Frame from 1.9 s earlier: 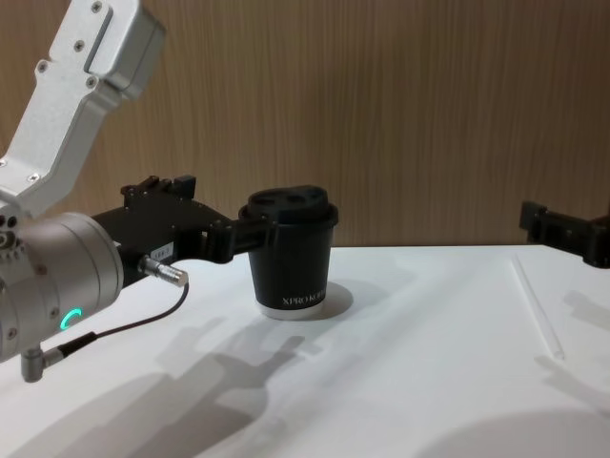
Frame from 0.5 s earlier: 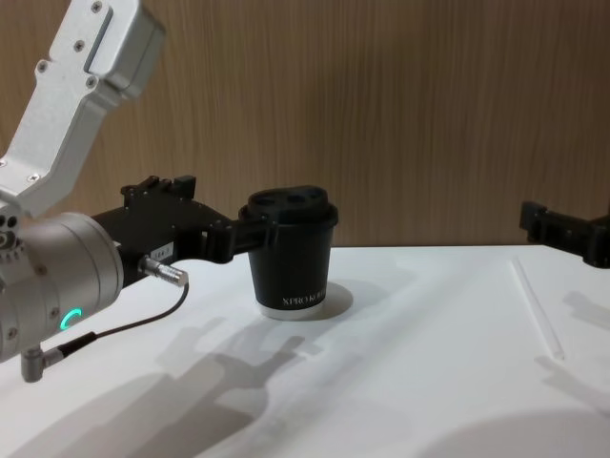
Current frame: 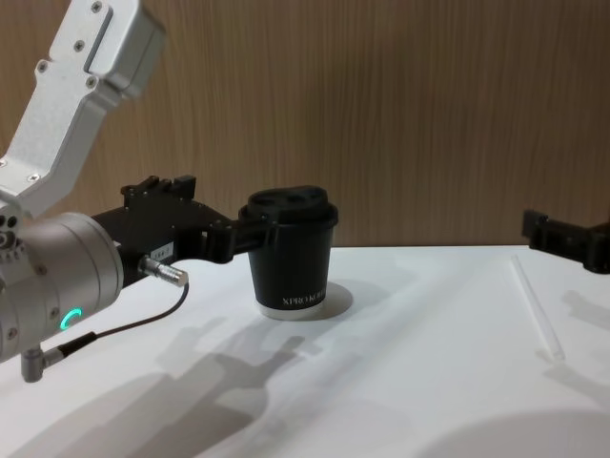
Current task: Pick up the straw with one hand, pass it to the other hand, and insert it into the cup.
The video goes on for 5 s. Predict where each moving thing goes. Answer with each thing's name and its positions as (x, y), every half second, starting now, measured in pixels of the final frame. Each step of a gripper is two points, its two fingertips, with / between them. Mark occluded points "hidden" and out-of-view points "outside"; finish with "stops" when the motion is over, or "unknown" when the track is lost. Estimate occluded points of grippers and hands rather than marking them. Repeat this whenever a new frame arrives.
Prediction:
white straw: (536, 306) (536, 306) (536, 306) (536, 306) (536, 306) (536, 306) (536, 306) (536, 306) (516, 301) (509, 297) (497, 236)
right gripper: (529, 224)/(608, 217) (524, 244)/(608, 229) (513, 264)/(596, 251) (512, 283)/(594, 269) (512, 302)/(593, 286) (513, 319)/(593, 303) (514, 327)/(590, 311) (525, 326)/(575, 316) (546, 325)/(563, 321) (551, 323)/(562, 320) (546, 268)/(556, 264)

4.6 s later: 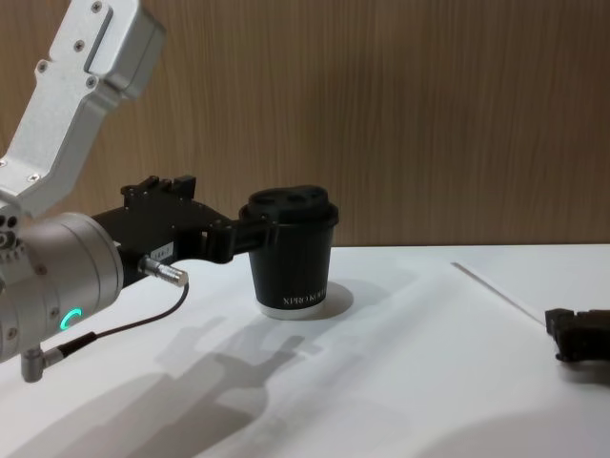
white straw: (509, 297) (494, 220) (479, 144) (455, 66) (434, 10) hidden hidden hidden hidden hidden hidden
right gripper: (552, 323)/(562, 320) (545, 254)/(555, 250) (538, 185)/(547, 181) (520, 112)/(529, 108) (490, 44)/(501, 38) (475, 14)/(486, 8) (471, 7)/(481, 3) (468, 4)/(479, 1) stops

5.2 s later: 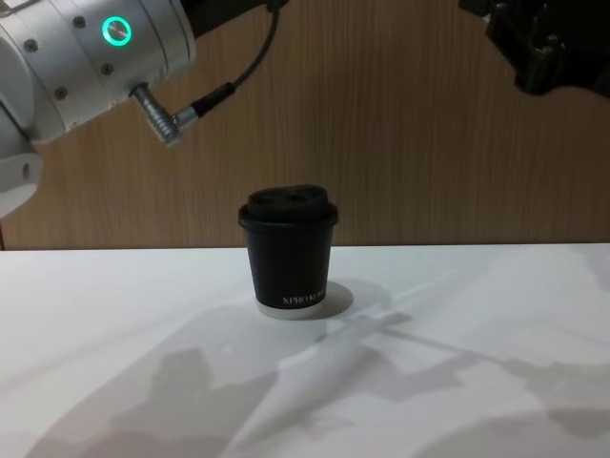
white straw: hidden hidden hidden hidden (423, 1) (383, 23) (346, 35) (308, 44) (278, 55) (262, 68) (258, 80)
left gripper: outside outside outside outside outside outside outside outside (275, 0)/(264, 0) (272, 7)/(261, 5) (269, 21)/(258, 18)
right gripper: (467, 2)/(478, 0) (467, 2)/(478, 0) (462, 4)/(488, 0) (450, 8)/(513, 0) (437, 12)/(539, 0) (431, 19)/(548, 0) stops

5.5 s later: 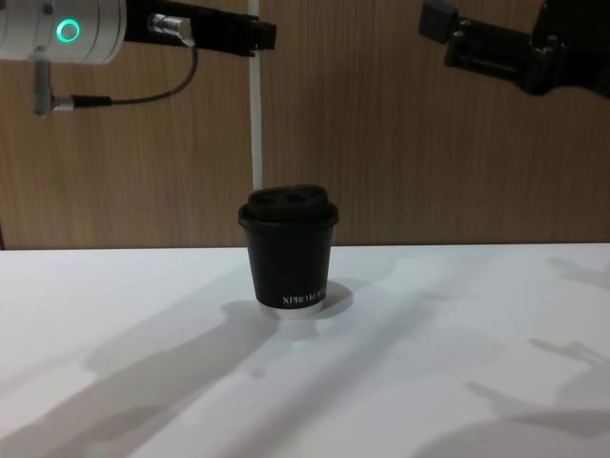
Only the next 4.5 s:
white straw: (255, 94) (257, 103) (258, 110) (258, 144) (258, 177) stops
left gripper: (269, 36)/(257, 32) (270, 47)/(258, 42) (279, 54)/(254, 46) (294, 60)/(252, 48) (310, 64)/(249, 48) (321, 54)/(251, 36) (329, 39)/(256, 19) (332, 24)/(257, 7) (331, 41)/(256, 23) (326, 59)/(252, 39)

